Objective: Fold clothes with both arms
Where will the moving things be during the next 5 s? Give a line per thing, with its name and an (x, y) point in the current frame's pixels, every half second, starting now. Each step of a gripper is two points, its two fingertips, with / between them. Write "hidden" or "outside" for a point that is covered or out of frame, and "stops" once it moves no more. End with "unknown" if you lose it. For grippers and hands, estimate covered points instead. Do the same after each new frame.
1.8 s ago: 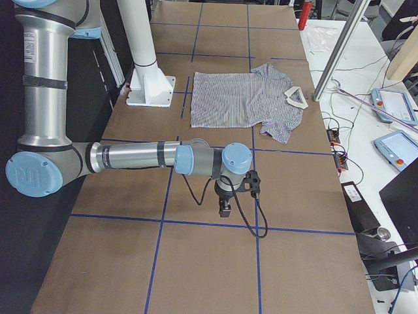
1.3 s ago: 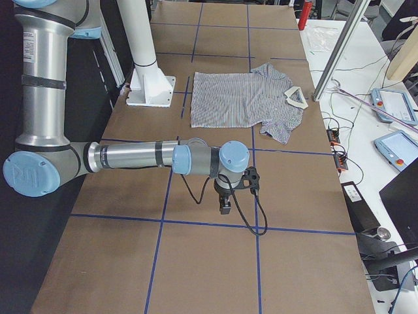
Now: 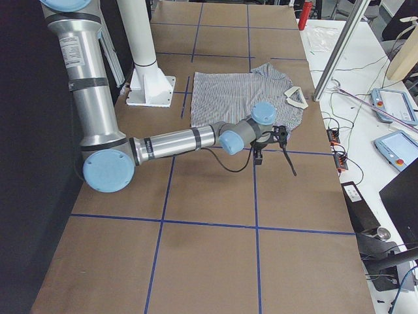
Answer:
robot's right gripper: (256, 145)/(256, 163) (277, 122)/(274, 136) (285, 128)/(281, 139) (288, 133)/(284, 143) (288, 136)/(284, 145) (287, 139)/(285, 144) (286, 141)/(286, 141) (282, 125)/(282, 125) (280, 109)/(280, 109) stops

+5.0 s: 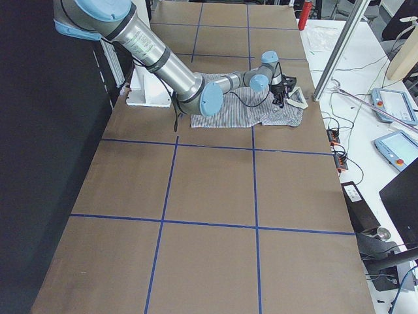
robot's left gripper: outside (237, 2)/(233, 4) (246, 27)/(246, 31) (261, 46)/(261, 50) (268, 56)/(268, 60) (268, 61)/(267, 64) (268, 64)/(268, 64) (270, 64)/(270, 64) (271, 74)/(272, 74) (273, 77)/(273, 77) (269, 74)/(270, 76)
robot's right gripper: (282, 107)/(282, 107) (284, 100)/(280, 107) (283, 94)/(278, 106) (277, 100)/(271, 114) (272, 104)/(267, 118) (271, 105)/(265, 119) (270, 105)/(265, 119) (270, 105)/(264, 119) (269, 104)/(263, 119) (270, 108)/(265, 122) (264, 101)/(258, 115)

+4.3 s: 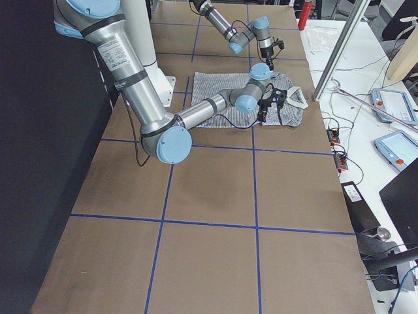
robot's left gripper: (273, 76)/(273, 76) (272, 76)/(273, 77) (257, 73)/(258, 75) (242, 66)/(243, 67) (240, 66)/(242, 67) (240, 66)/(242, 67) (240, 66)/(242, 67) (240, 66)/(242, 67) (238, 65)/(240, 65) (218, 63)/(220, 65) (205, 69)/(207, 71)
robot's right gripper: (269, 107)/(264, 121) (268, 104)/(263, 118) (247, 100)/(240, 114) (217, 107)/(208, 117) (204, 117)/(195, 127) (200, 120)/(192, 128) (199, 122)/(191, 130) (195, 126)/(194, 127) (193, 123)/(193, 123) (188, 122)/(188, 122) (188, 122)/(188, 122)

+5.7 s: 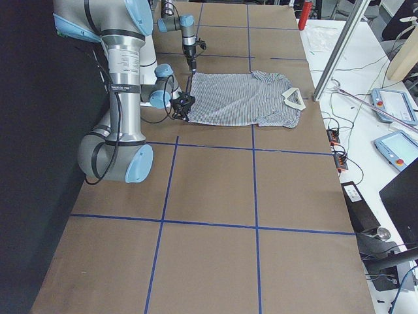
striped polo shirt: (244, 99) (244, 99) (244, 99) (242, 99) (241, 99) (243, 98) (245, 97) (246, 97) (249, 97) (251, 97) (253, 97)
robot's left gripper: (192, 72)/(195, 75) (192, 73)/(194, 76) (192, 74)/(194, 76) (193, 74)/(194, 74) (191, 68)/(191, 68) (179, 58)/(179, 58) (195, 56)/(195, 56) (232, 58)/(233, 58) (250, 60)/(250, 60) (255, 65)/(255, 65) (257, 67)/(257, 67)
robot's right gripper: (188, 121)/(188, 121) (188, 122)/(188, 122) (188, 122)/(188, 122) (188, 121)/(188, 122) (186, 119)/(186, 120) (180, 114)/(180, 114) (198, 100)/(197, 100) (233, 102)/(233, 102) (261, 107)/(261, 107) (276, 109)/(276, 109) (282, 113)/(282, 114)

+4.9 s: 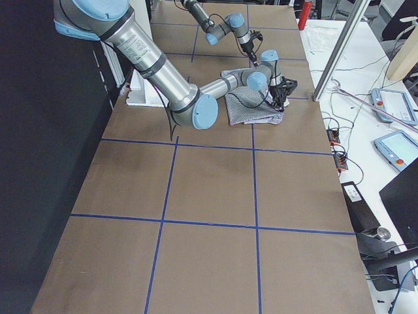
striped polo shirt: (253, 97) (253, 97) (253, 97) (253, 97) (253, 97) (253, 97) (253, 97) (253, 97) (253, 97) (241, 101) (223, 106)
robot's left gripper: (257, 66)/(257, 66) (257, 67)/(257, 67) (258, 67)/(259, 68) (261, 64)/(262, 65) (262, 60)/(264, 61) stops
robot's right gripper: (282, 112)/(282, 112) (280, 115)/(280, 115) (278, 119)/(277, 120) (279, 118)/(275, 122) (270, 118)/(266, 123) (250, 118)/(244, 124) (239, 118)/(233, 124) (237, 120)/(231, 126) (234, 123)/(233, 124) (225, 121)/(224, 122) (183, 111)/(183, 111)

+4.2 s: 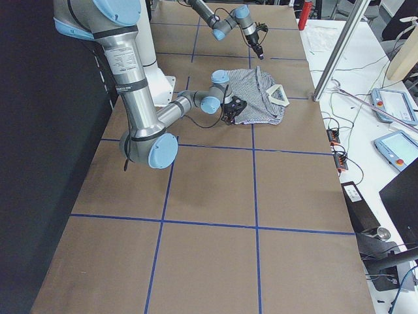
striped polo shirt: (253, 97) (235, 103) (216, 108) (206, 111) (206, 111) (206, 111) (206, 111) (207, 111) (207, 111) (212, 108) (225, 99)
robot's left gripper: (261, 59)/(263, 60) (260, 59)/(262, 60) (259, 60)/(260, 61) (242, 64)/(244, 65) (217, 73)/(219, 74) (208, 76)/(211, 79) (207, 78)/(209, 81) (208, 79)/(209, 80) (210, 79)/(211, 79) (219, 75)/(219, 75) (251, 70)/(251, 70)
robot's right gripper: (234, 123)/(233, 123) (211, 119)/(211, 119) (170, 109)/(170, 109) (166, 106)/(161, 111) (192, 96)/(181, 106) (198, 97)/(187, 107) (199, 99)/(187, 109) (199, 100)/(188, 110) stops

